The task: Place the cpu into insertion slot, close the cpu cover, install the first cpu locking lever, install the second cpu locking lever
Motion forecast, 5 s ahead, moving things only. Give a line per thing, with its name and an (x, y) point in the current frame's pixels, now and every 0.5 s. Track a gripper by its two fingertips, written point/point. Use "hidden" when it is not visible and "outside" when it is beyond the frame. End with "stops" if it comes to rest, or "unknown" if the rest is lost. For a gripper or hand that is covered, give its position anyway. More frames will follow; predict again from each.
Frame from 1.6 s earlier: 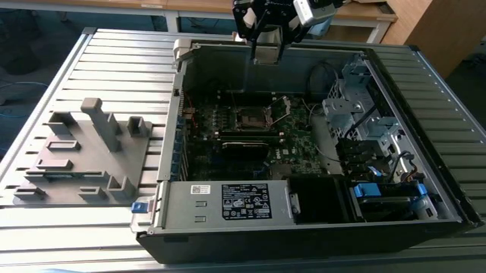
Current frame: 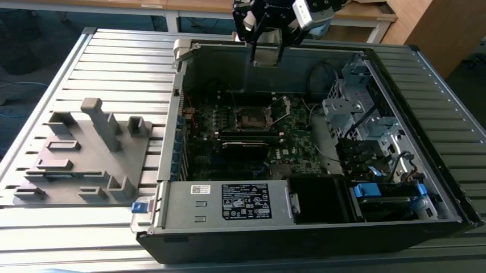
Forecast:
silver square CPU: (266, 57) (266, 57) (266, 57) (266, 58) (266, 58) (266, 58) (266, 58) (265, 60) (265, 62) (265, 64) (264, 67)

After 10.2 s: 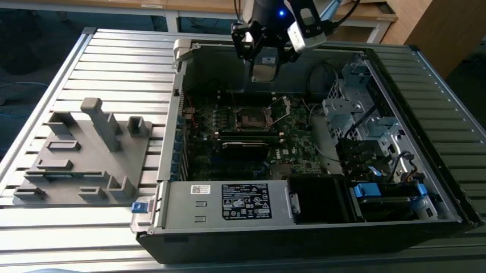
silver square CPU: (264, 73) (263, 73) (263, 74) (263, 75) (263, 75) (263, 76) (263, 76) (262, 77) (262, 80) (261, 83) (261, 87)
gripper: (273, 77)/(252, 77) (273, 78)/(252, 77) (273, 78)/(252, 78) (273, 79)/(252, 78) (273, 79)/(252, 79) (273, 80)/(252, 79) (273, 80)/(252, 79) (272, 81)/(252, 80) (272, 83)/(252, 83) (271, 87)/(251, 86) (271, 90)/(251, 90)

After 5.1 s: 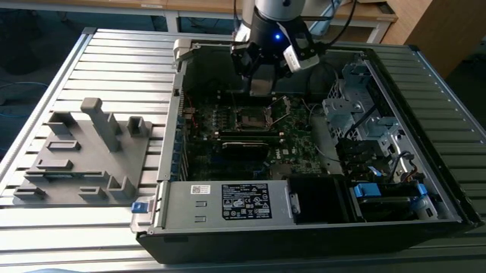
silver square CPU: (260, 88) (260, 91) (260, 95) (259, 98) (258, 102) (257, 105) (257, 108) (257, 109) stops
gripper: (270, 90)/(251, 90) (270, 93)/(250, 94) (269, 96)/(250, 97) (269, 99)/(250, 100) (268, 103)/(250, 104) (268, 106)/(249, 107) (267, 109)/(249, 110) (267, 111)/(249, 111) stops

